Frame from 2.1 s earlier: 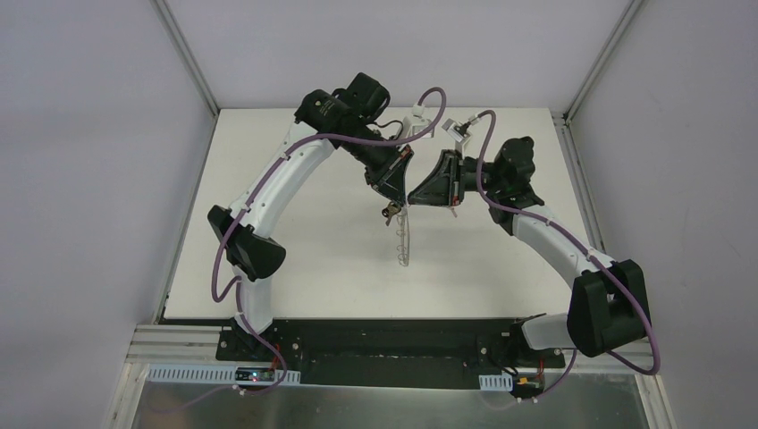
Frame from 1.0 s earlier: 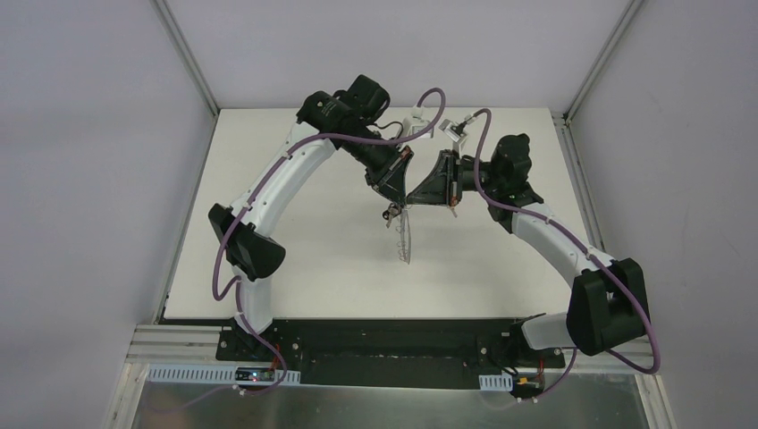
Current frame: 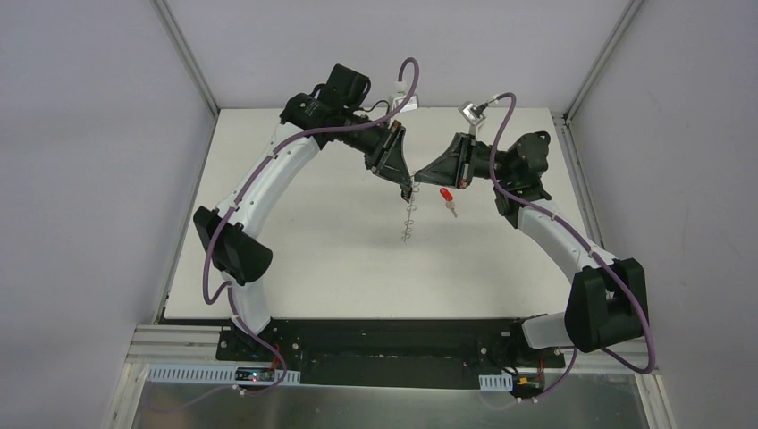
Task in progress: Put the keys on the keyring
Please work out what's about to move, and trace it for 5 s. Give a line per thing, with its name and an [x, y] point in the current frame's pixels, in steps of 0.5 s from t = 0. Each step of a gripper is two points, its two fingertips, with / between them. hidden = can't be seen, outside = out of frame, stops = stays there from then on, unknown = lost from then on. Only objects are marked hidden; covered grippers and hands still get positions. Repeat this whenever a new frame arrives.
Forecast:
large metal keyring plate: [410, 211] [414, 207] [411, 209] [409, 209] [409, 209] [409, 210] [410, 214] [409, 226] stops
key with black tag: [406, 193] [406, 197] [408, 197] [410, 194] [411, 195] [412, 195] [404, 200] [402, 208] [405, 212] stops
robot's left gripper: [412, 180]/[413, 182] [408, 185]/[408, 185] [406, 187]/[407, 190] [407, 178]/[410, 185] [414, 176]/[416, 182] [416, 183]/[416, 184] [413, 186]/[413, 186] [410, 204]/[410, 204] stops
robot's right gripper: [415, 176]/[415, 176] [416, 173]/[416, 173] [416, 173]/[416, 173] [416, 175]/[416, 175] [416, 175]/[416, 175] [416, 176]/[416, 176] [417, 180]/[417, 179] [420, 189]/[419, 185] [414, 194]/[412, 190] [410, 197]/[410, 195] [410, 199]/[410, 199]

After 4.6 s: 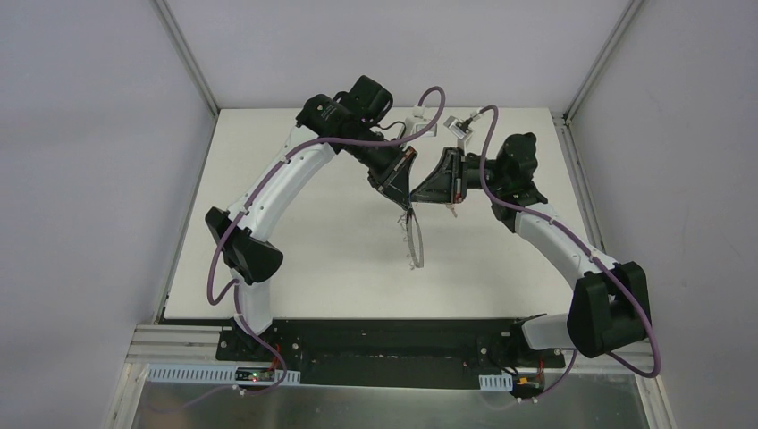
large metal keyring plate: [413, 236] [412, 228] [411, 219] [412, 218] [414, 213] [416, 205] [418, 205] [416, 211] [418, 211] [418, 211] [415, 217]
key with black tag: [405, 217] [403, 212] [405, 201] [405, 200] [408, 196] [410, 192] [413, 190] [410, 192] [413, 194] stops
robot's left gripper: [411, 205]/[411, 205] [411, 204]/[411, 204] [410, 191]/[412, 193] [411, 191]/[411, 191] [408, 190]/[409, 192] [410, 194]/[411, 195] [405, 192]/[408, 198] [414, 180]/[418, 191] [417, 181]/[419, 184] stops
robot's right gripper: [410, 197]/[410, 196] [411, 198]/[411, 198] [412, 184]/[412, 184] [413, 182]/[413, 182] [414, 177]/[414, 177] [415, 174]/[415, 174] [418, 173]/[418, 173] [418, 175]/[418, 175] [418, 176]/[418, 176] [419, 178]/[419, 178] [420, 182]/[420, 181]

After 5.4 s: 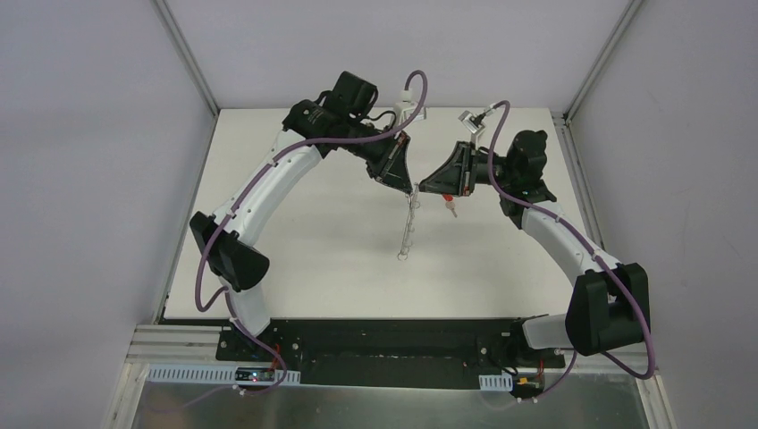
large metal keyring plate: [410, 222] [408, 234] [405, 239] [405, 235] [407, 230] [410, 225] [408, 222] [413, 213] stops
key with black tag: [410, 199] [406, 211] [404, 216] [404, 214] [405, 211] [405, 209] [406, 202] stops
robot's left gripper: [414, 189]/[414, 189] [408, 205]/[408, 205] [408, 207]/[408, 207] [411, 207]/[411, 207] [411, 206]/[411, 206] [410, 197]/[411, 198] [410, 193]/[411, 196] [406, 198]/[407, 202] [405, 192]/[406, 196] stops
robot's right gripper: [420, 187]/[420, 186] [419, 193]/[418, 190] [415, 202]/[413, 198] [411, 206]/[410, 203] [411, 206]/[411, 206] [410, 195]/[410, 195] [412, 188]/[412, 188] [414, 182]/[414, 182] stops

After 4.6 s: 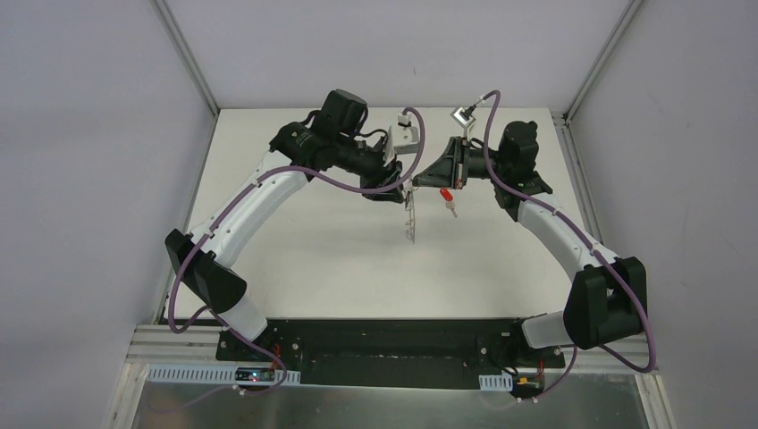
robot's left gripper: [404, 189]/[405, 198] [409, 190]/[409, 195] [410, 196]/[410, 196] [408, 189]/[409, 195] [414, 190]/[416, 195] [413, 199]/[414, 207] [415, 198]/[416, 211] [416, 207]/[417, 209] [411, 204]/[411, 204] [406, 198]/[406, 198] [406, 193]/[406, 193]
robot's right gripper: [413, 181]/[413, 181] [413, 181]/[413, 181] [414, 180]/[414, 180] [415, 186]/[415, 186] [416, 189]/[416, 189] [416, 189]/[416, 189] [416, 190]/[416, 190] [416, 189]/[416, 189] [417, 191]/[417, 191] stops

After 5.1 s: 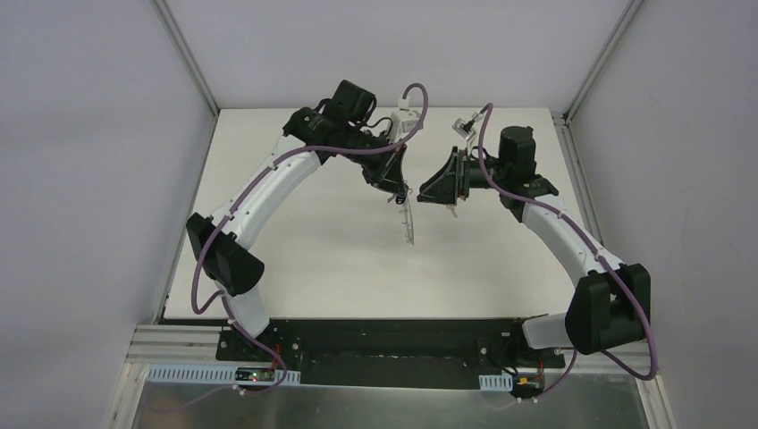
large metal keyring plate: [407, 216] [412, 219] [409, 235] [399, 249] [399, 249] [399, 249] [399, 249] [399, 249] [400, 241] [399, 232] [388, 225]
key with black tag: [398, 198] [402, 207] [382, 238] [371, 266] [370, 271] [370, 271] [370, 271] [370, 271] [378, 251] [387, 233] [396, 238]
robot's left gripper: [406, 192]/[406, 192] [416, 199]/[416, 199] [384, 233]/[384, 233] [372, 246]/[374, 248] [359, 230]/[367, 237] [328, 211]/[340, 217] [296, 202]/[309, 202] [300, 201]/[312, 200] [302, 197]/[314, 196] [336, 194]/[342, 197] [392, 185]/[394, 192]
robot's right gripper: [418, 197]/[420, 189] [450, 180]/[457, 177] [452, 199]/[463, 197] [453, 204]/[467, 201] [436, 233]/[448, 226] [396, 238]/[405, 226] [360, 259]/[365, 244] [364, 253]/[365, 249] [367, 251]/[367, 251] [387, 206]/[387, 206] [398, 209]/[398, 209]

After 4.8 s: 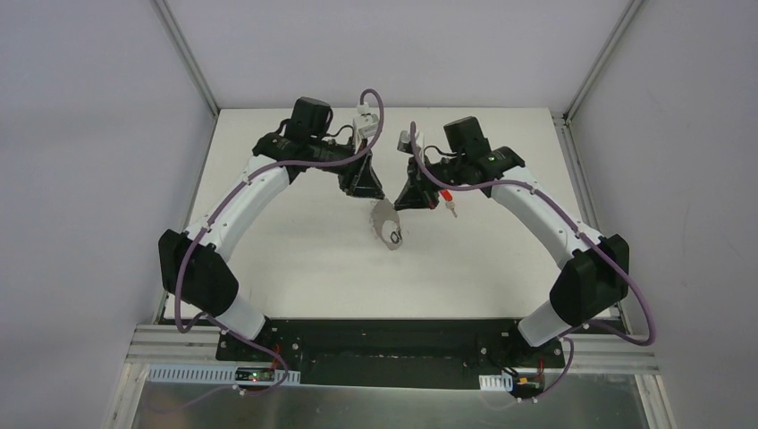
large metal keyring plate: [386, 224] [391, 227] [400, 228] [397, 226] [406, 225] stops
key with black tag: [394, 237] [399, 239] [404, 235] [401, 233] [408, 233] [412, 231] stops
robot's left gripper: [382, 186]/[385, 193] [396, 190]/[398, 198] [401, 195]/[402, 203] [402, 197]/[403, 203] [405, 197]/[405, 198] stops
robot's right gripper: [396, 206]/[396, 206] [401, 206]/[401, 206] [401, 199]/[401, 199] [401, 200]/[401, 200] [403, 199]/[403, 199] [404, 197]/[404, 197] [404, 194]/[404, 194] stops

